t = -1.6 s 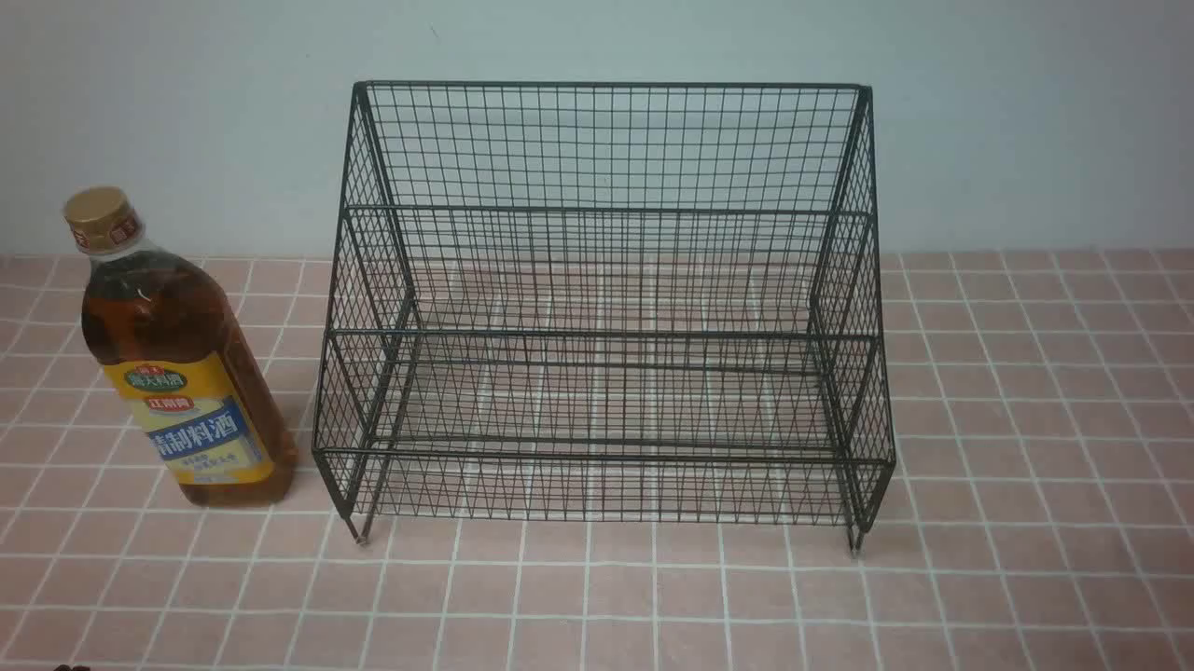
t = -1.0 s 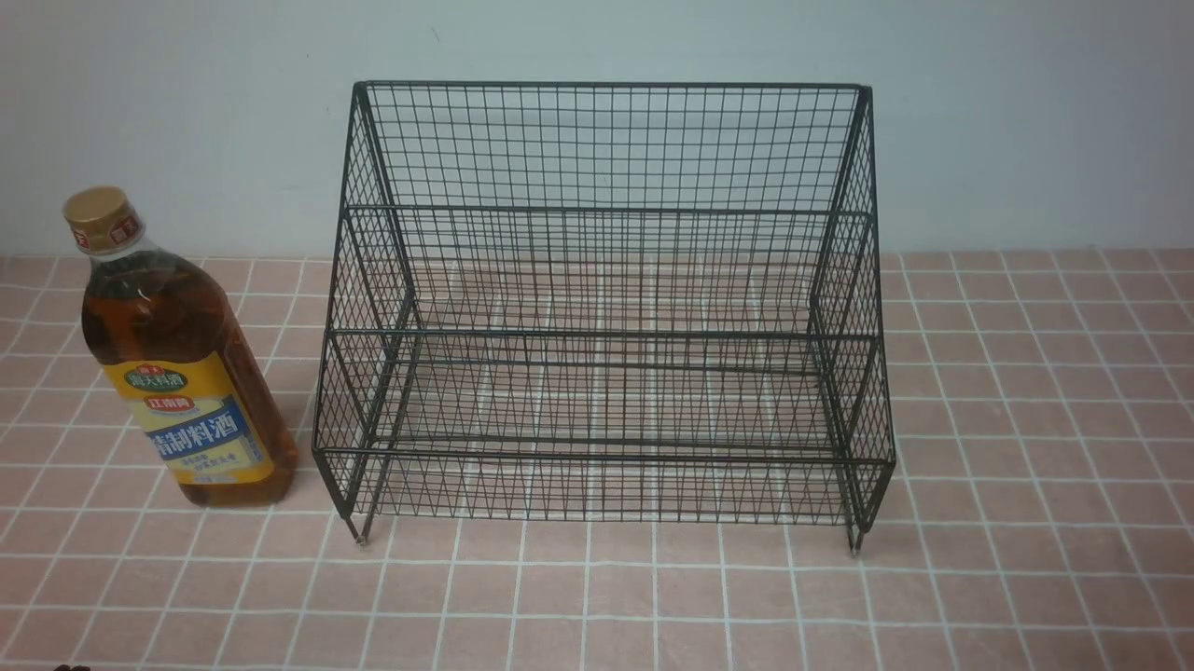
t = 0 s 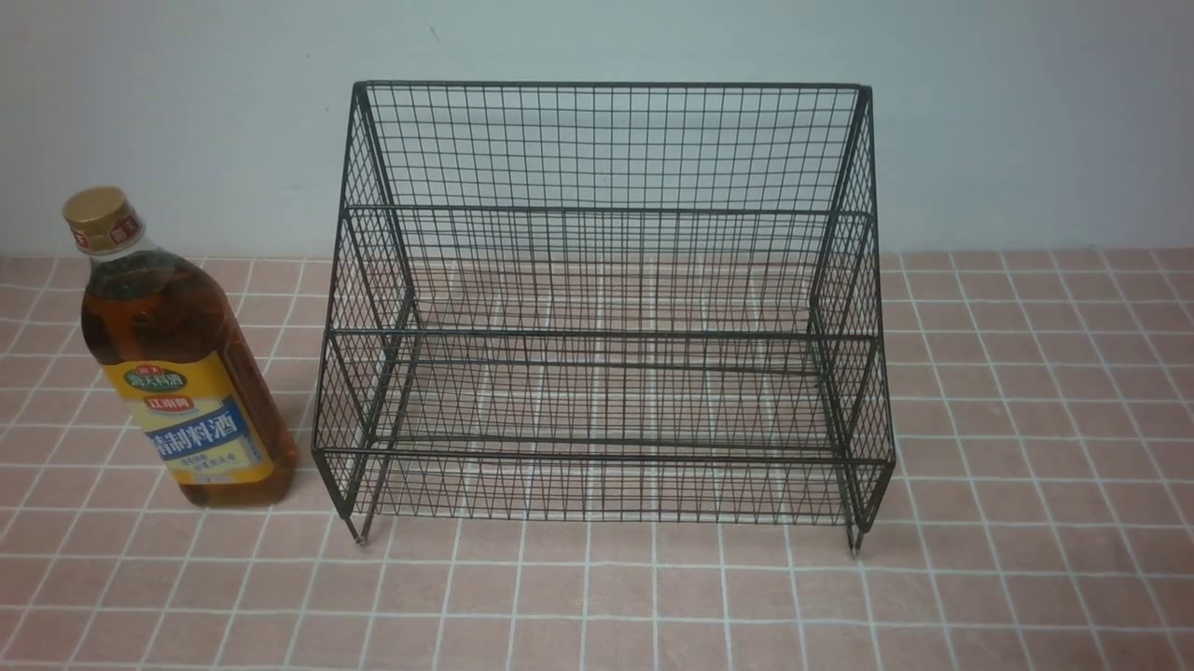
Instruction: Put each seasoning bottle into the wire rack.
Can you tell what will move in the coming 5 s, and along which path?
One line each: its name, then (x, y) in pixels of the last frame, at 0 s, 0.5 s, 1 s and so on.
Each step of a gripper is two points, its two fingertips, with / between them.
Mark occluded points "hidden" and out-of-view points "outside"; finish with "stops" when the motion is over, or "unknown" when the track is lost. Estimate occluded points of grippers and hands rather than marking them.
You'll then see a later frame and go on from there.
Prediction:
cooking wine bottle with yellow label: (185, 363) (185, 363) (185, 363) (185, 363) (185, 363) (185, 363) (178, 352) (198, 290) (275, 181) (351, 73) (402, 13)
robot's left gripper: outside outside (1, 210)/(69, 207) (44, 155)/(148, 149) (25, 170)/(129, 162) (77, 228)/(170, 217) (113, 214)/(169, 212) outside outside outside outside

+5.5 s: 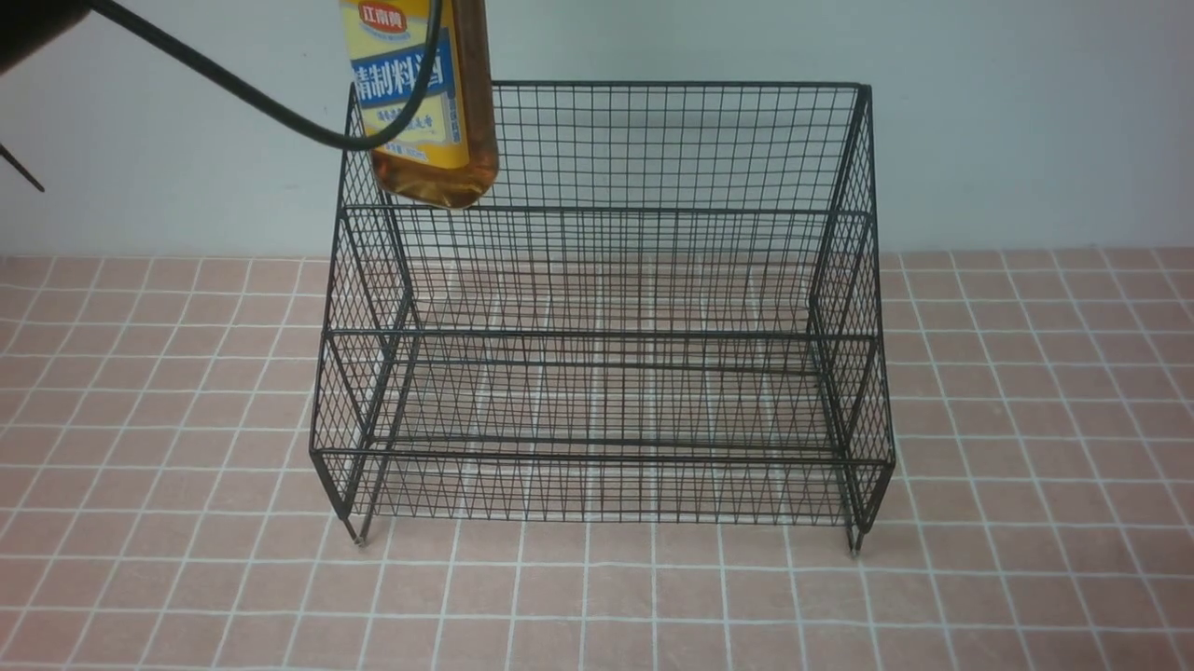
cooking wine bottle with yellow label: (414, 26) (414, 39) (432, 108) (444, 145) (454, 170) (464, 194) (466, 199) (466, 199) (468, 199) (472, 192) (474, 190)
robot's left gripper: outside outside outside (430, 4)/(475, 13) (442, 48)/(485, 56) outside (384, 3)/(384, 3) (442, 173)/(442, 173) (479, 192)/(479, 192) (490, 174)/(490, 174) (490, 156)/(490, 156)

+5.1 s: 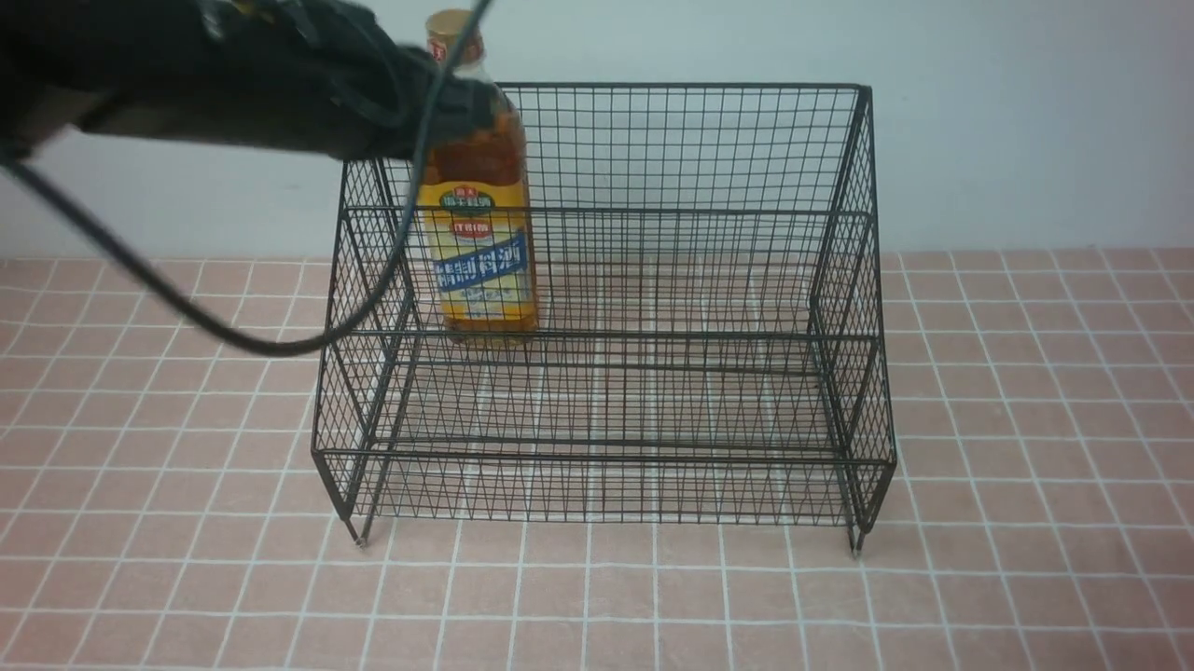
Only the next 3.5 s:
robot's left gripper: (476, 115)/(476, 115) (312, 60)/(312, 60) (177, 264)/(177, 264) outside (7, 646)/(7, 646) outside stops

